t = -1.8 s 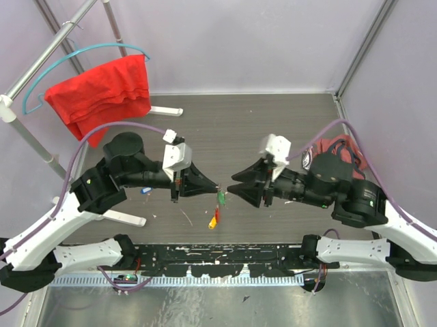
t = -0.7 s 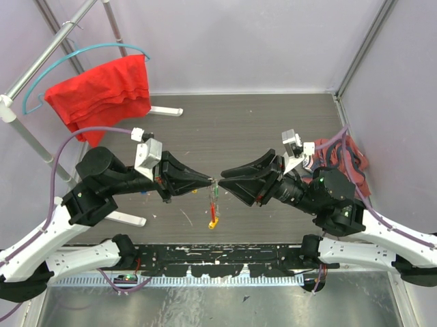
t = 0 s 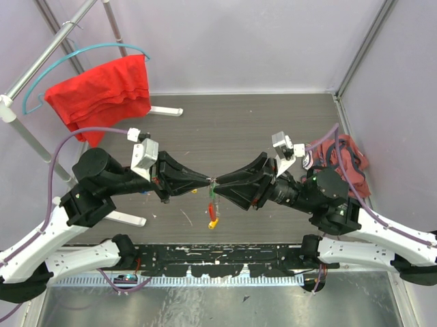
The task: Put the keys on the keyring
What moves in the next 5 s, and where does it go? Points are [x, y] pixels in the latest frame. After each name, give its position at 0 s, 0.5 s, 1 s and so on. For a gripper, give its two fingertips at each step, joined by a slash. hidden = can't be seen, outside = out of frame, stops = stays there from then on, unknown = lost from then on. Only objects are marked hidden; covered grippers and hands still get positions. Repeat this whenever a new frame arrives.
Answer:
robot's right gripper: [214, 186]/[216, 178] [215, 185]/[216, 180] [217, 179]/[217, 179] [214, 181]/[214, 181] [208, 183]/[210, 180] [221, 183]/[224, 175] [212, 186]/[214, 179] [212, 184]/[213, 179] [215, 184]/[216, 179] stops

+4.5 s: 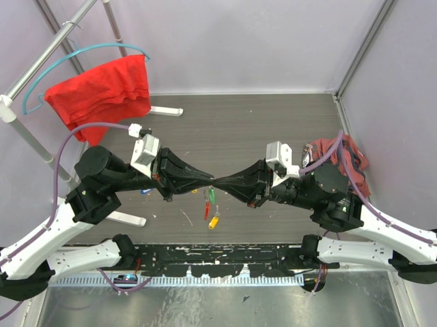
metal keyring holder with red handle: [207, 201] [213, 201] [217, 203] [221, 206] [221, 206] [221, 207] [222, 207] [214, 204] [215, 200] stops
key with green tag: [212, 195] [217, 196] [221, 199] [224, 201] [226, 201] [225, 202] [226, 200] [220, 195] [218, 191] stops
robot's left gripper: [215, 179]/[215, 179] [215, 180]/[215, 184] [214, 173]/[215, 184] [219, 177]/[220, 189] [222, 185]/[222, 193] [223, 187]/[223, 192] [224, 190]/[224, 190] [214, 186]/[214, 186] [214, 179]/[214, 179] stops
robot's right gripper: [213, 181]/[213, 181] [216, 182]/[216, 182] [223, 182]/[223, 182] [224, 190]/[224, 190] [226, 190]/[226, 190] [226, 190]/[226, 190] [227, 190]/[227, 189] [234, 184]/[238, 175] [220, 189]/[224, 177] [217, 187]/[222, 171] [215, 181]/[218, 172]

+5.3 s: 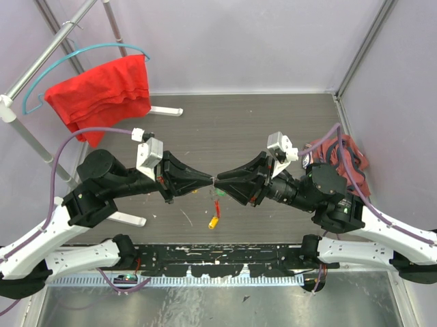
metal keyring holder with red handle: [215, 199] [212, 200] [212, 200] [214, 201] [216, 203] [219, 205] [222, 211] [226, 218] [223, 215] [224, 213] [215, 205]
key with green tag: [220, 191] [217, 191] [217, 193] [220, 195] [223, 198] [226, 200] [226, 205] [226, 209] [227, 208] [226, 207] [220, 199]
robot's left gripper: [213, 179]/[213, 179] [213, 179]/[213, 179] [213, 180]/[213, 180] [217, 184]/[217, 184] [217, 183]/[217, 183] [218, 187]/[218, 195] [221, 183]/[221, 193] [225, 187]/[225, 196] [225, 192]/[225, 196] [227, 195]/[227, 195] [216, 189]/[216, 189]
robot's right gripper: [215, 180]/[217, 174] [210, 188]/[212, 180] [224, 184]/[226, 175] [215, 188]/[216, 181] [215, 186]/[215, 186] [225, 189]/[225, 189] [227, 194]/[227, 194] [226, 199]/[226, 199] [226, 198]/[226, 198] [227, 197]/[227, 197] [237, 190]/[240, 177]

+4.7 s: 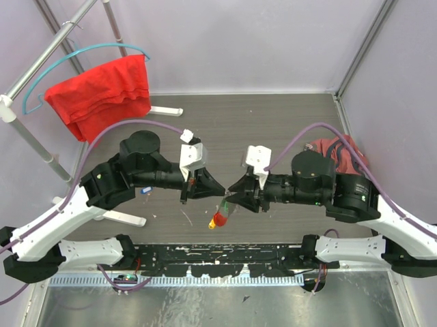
metal keyring holder with red handle: [223, 211] [209, 201] [212, 200] [210, 200] [207, 201] [209, 201] [211, 196] [223, 194] [228, 192] [225, 205] [228, 202]
key with green tag: [225, 206] [217, 194] [216, 190] [216, 189] [215, 188] [214, 188] [216, 190] [220, 188] [221, 189] hidden hidden
robot's left gripper: [225, 192]/[225, 192] [214, 185]/[214, 185] [214, 178]/[214, 178] [215, 176]/[215, 176] [213, 174]/[213, 174] [214, 175]/[214, 175] [218, 176]/[218, 176] [216, 175]/[216, 175] [219, 178]/[219, 178] [232, 184]/[232, 184] [240, 180]/[244, 183]
robot's right gripper: [227, 198]/[229, 189] [236, 184]/[240, 173] [222, 183]/[224, 176] [220, 181]/[221, 179] [215, 183]/[215, 183] [215, 186]/[215, 185] [229, 182]/[232, 173] [263, 164]/[271, 155] [254, 173]/[264, 164] [255, 177]/[264, 170] [265, 179]/[278, 175]

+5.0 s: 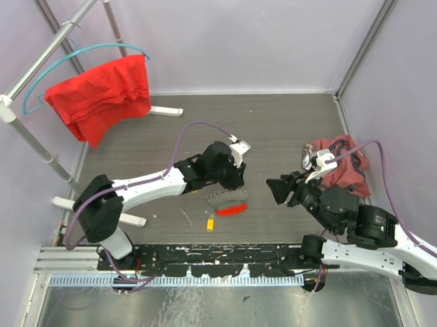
metal keyring holder with red handle: [228, 202] [228, 202] [228, 202] [228, 202] [230, 197] [233, 181] [235, 163] [229, 153] [224, 159] [218, 176] [221, 177]
key with green tag: hidden hidden hidden hidden [247, 189] [240, 178] [230, 165] [222, 160] [219, 156] [218, 160] [221, 164]
robot's left gripper: [239, 179]/[243, 182] [203, 180]/[211, 184] [186, 178]/[195, 182] [186, 179]/[195, 183] [187, 178]/[196, 182] [195, 166]/[203, 170] [202, 161]/[211, 171] [201, 163]/[205, 171] [201, 166]/[203, 172] [208, 173]/[208, 179] [202, 172]/[205, 180]
robot's right gripper: [266, 180]/[279, 176] [247, 184]/[263, 180] [243, 188]/[253, 186] [244, 191]/[248, 190] [246, 184]/[246, 184] [244, 168]/[244, 168] [235, 158]/[235, 158] [226, 152]/[226, 152] [223, 147]/[223, 147] [221, 151]/[221, 151] [224, 151]/[224, 151]

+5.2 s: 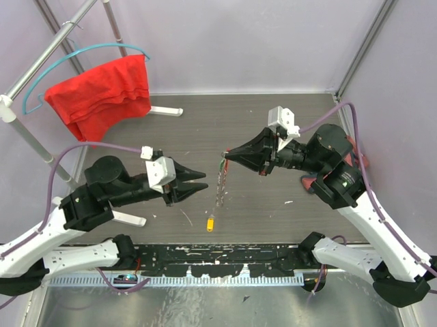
metal keyring holder with red handle: [223, 177] [231, 172] [233, 173] [233, 176] [232, 179] [231, 178] [232, 178] [233, 177] [232, 174] stops
key with green tag: [223, 165] [228, 167] [228, 169] [229, 172] [228, 173] [228, 171] [227, 169] [227, 167] [227, 165] [226, 163] [226, 161]
robot's left gripper: [207, 176]/[209, 184] [221, 180]/[223, 188] [228, 180]/[229, 189] [229, 178]/[230, 187] [228, 175]/[231, 186] [230, 177]/[231, 185] [230, 177]/[232, 184] [233, 177]/[234, 183] [233, 175]/[235, 184] [232, 172]/[235, 182] [230, 167]/[234, 177]
robot's right gripper: [226, 153]/[226, 153] [231, 158]/[231, 158] [230, 160]/[230, 160] [230, 162]/[230, 162] [230, 164]/[230, 164] [229, 163]/[229, 163] [229, 163]/[229, 163] [229, 163]/[229, 163] [230, 158]/[230, 158] stops

